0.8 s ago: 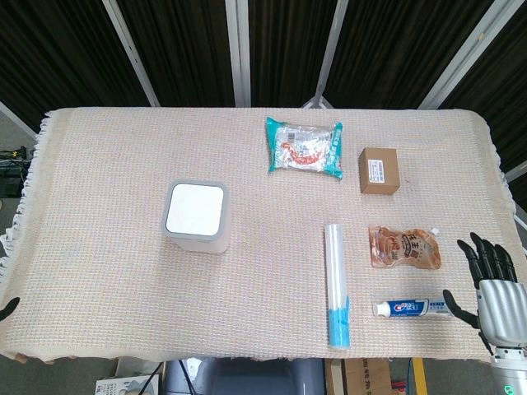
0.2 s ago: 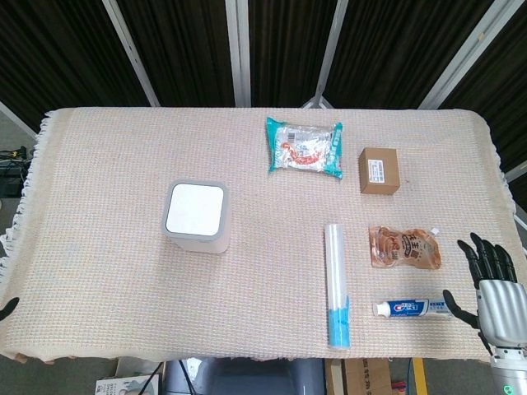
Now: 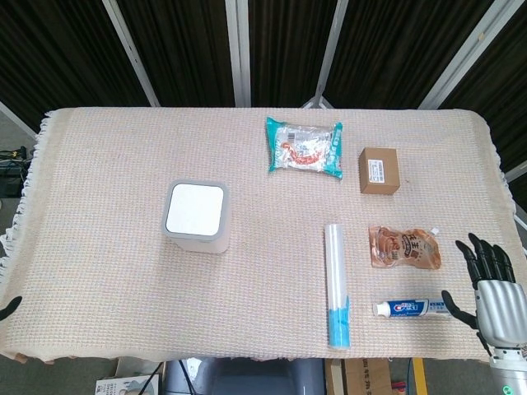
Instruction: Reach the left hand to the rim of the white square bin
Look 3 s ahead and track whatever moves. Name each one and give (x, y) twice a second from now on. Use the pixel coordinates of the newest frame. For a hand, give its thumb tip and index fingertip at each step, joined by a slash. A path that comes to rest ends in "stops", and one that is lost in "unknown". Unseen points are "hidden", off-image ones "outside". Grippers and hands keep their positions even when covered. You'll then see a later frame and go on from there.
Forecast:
left robot hand: (21, 297)/(0, 244) (66, 260)/(68, 217) (127, 245)/(142, 217) (160, 247)/(178, 223) (172, 250)/(189, 227) (172, 251)/(188, 227) (119, 265)/(125, 229)

